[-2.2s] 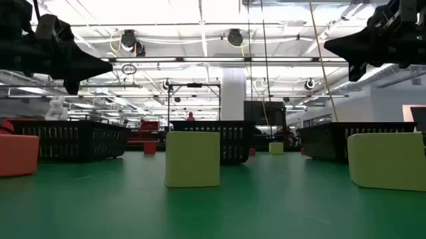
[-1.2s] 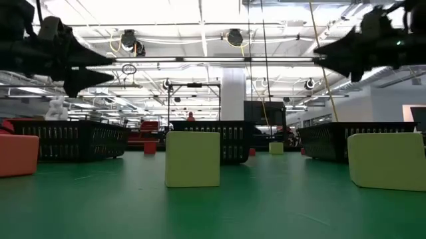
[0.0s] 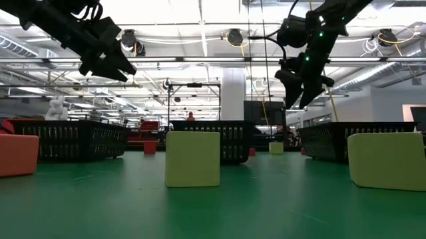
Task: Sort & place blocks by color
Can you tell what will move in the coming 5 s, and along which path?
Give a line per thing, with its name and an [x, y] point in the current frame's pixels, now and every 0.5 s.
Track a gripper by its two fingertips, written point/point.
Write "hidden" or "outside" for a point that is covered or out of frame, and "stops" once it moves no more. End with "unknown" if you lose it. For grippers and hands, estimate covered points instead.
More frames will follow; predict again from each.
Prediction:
long red block: [309, 151] [309, 151] [309, 151] [309, 151] hidden hidden [254, 84] [225, 100] hidden hidden hidden
robot's left gripper: [129, 79]/[137, 73] [132, 75]/[142, 66] [131, 75]/[141, 67] [132, 74]/[141, 66] [134, 71]/[142, 63] [135, 70]/[143, 62] [138, 63]/[147, 53] [138, 63]/[146, 54] [138, 63]/[146, 54] [139, 63]/[146, 54] [143, 51]/[144, 34]
robot's right gripper: [288, 105]/[299, 104] [295, 122]/[309, 121] [299, 131]/[315, 130] [301, 139]/[319, 139] [310, 151]/[322, 150] [304, 123]/[310, 124] [242, 51]/[245, 61] [228, 108]/[232, 115] [214, 93]/[223, 109] [216, 16]/[209, 49] [227, 88]/[210, 110]

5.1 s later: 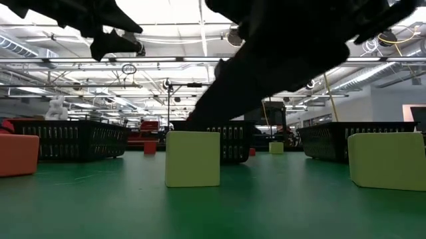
green cube: [193, 159] [225, 126] [257, 93] [289, 60] hidden hidden hidden hidden hidden hidden hidden
green block: [276, 148] [276, 148] [276, 148] [276, 148] [276, 148] [276, 148] [276, 148] [276, 148] [276, 148] [276, 148] [281, 130]
robot's left gripper: [141, 48]/[142, 30] [137, 41]/[138, 22] [139, 36]/[139, 17] [140, 27]/[140, 5] [140, 25]/[139, 3] [140, 24]/[139, 3] [143, 15]/outside [146, 23]/[148, 5] [145, 30]/[147, 13] stops
robot's right gripper: [224, 112]/[208, 127] [232, 151]/[213, 152] [215, 152]/[209, 150] [295, 62]/[293, 63] [345, 117]/[344, 115] [330, 102]/[332, 104] [283, 106]/[290, 106] [277, 131]/[277, 126] [280, 140]/[277, 134] [282, 147]/[280, 143] [287, 132]/[286, 132]

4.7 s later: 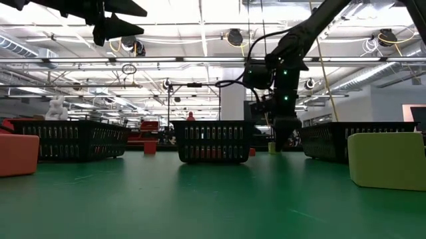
green block: [276, 148] [293, 117] [334, 87] hidden hidden hidden hidden hidden hidden hidden hidden
green block: [388, 161] [388, 161] [388, 161] [388, 161] [388, 161] [388, 161] [388, 161] [388, 161] [388, 163] [351, 120] [334, 72]
robot's right gripper: [279, 145]/[279, 144] [295, 103]/[295, 103] [349, 82]/[348, 82] [372, 106]/[363, 106] [345, 76]/[336, 84] [392, 67]/[343, 91] [415, 95]/[343, 109] outside/[344, 129] outside/[348, 164] [358, 110]/[325, 111] [344, 77]/[336, 78]

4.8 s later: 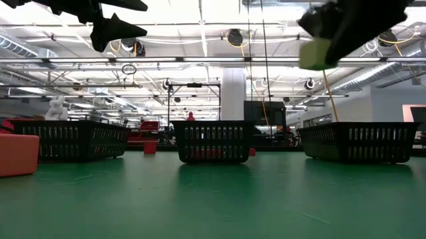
green block: [318, 54] [359, 99] hidden hidden hidden hidden hidden hidden hidden hidden hidden
green block: hidden hidden hidden hidden hidden hidden hidden hidden [375, 60] [345, 72] hidden
robot's left gripper: [147, 31]/[147, 8] [147, 31]/[147, 8] [147, 31]/[147, 8] [147, 30]/[146, 7] [147, 27]/[146, 2] [145, 16]/outside [145, 15]/outside [142, 12]/outside [143, 8]/outside [144, 3]/outside [142, 3]/outside
robot's right gripper: [329, 64]/[316, 67] [365, 99]/[357, 99] [357, 102]/[345, 102] [333, 87]/[325, 97] outside/[416, 78] outside outside outside [384, 67]/[381, 72] [351, 78]/[351, 80] [352, 78]/[352, 81]

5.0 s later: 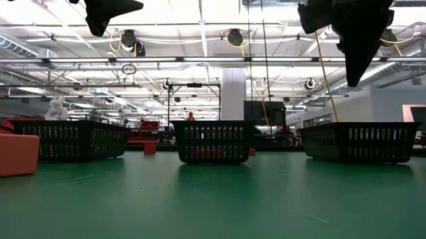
robot's left gripper: [142, 3]/outside [144, 6]/outside [146, 8]/outside [142, 4]/outside [141, 5]/outside [139, 2]/outside [139, 3]/outside [140, 3]/outside outside outside outside
robot's right gripper: [352, 78]/[352, 81] [262, 75]/[270, 79] [247, 122]/[256, 124] [247, 147]/[257, 147] [252, 150]/[256, 149] [248, 134]/[249, 134] [233, 130]/[232, 126] [234, 138]/[232, 134] [232, 149]/[230, 144] [227, 145]/[227, 144] [227, 114]/[227, 114]

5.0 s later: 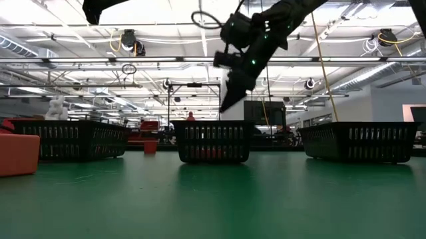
long red block: hidden hidden hidden hidden hidden hidden hidden hidden hidden [246, 152] [255, 152]
robot's left gripper: outside [142, 31]/[146, 12] [150, 50]/[155, 33] [152, 53]/[158, 35] [152, 50]/[157, 32] [152, 48]/[155, 29] [151, 44]/[153, 23] [148, 41]/[149, 19] [147, 39]/[148, 17] stops
robot's right gripper: [225, 112]/[225, 112] [217, 122]/[219, 122] [222, 140]/[223, 140] [219, 148]/[220, 148] [222, 153]/[223, 152] [199, 136]/[209, 139] [200, 147]/[211, 147] [224, 156]/[230, 155] [251, 156]/[251, 156] [255, 148]/[259, 145] [256, 133]/[262, 131]

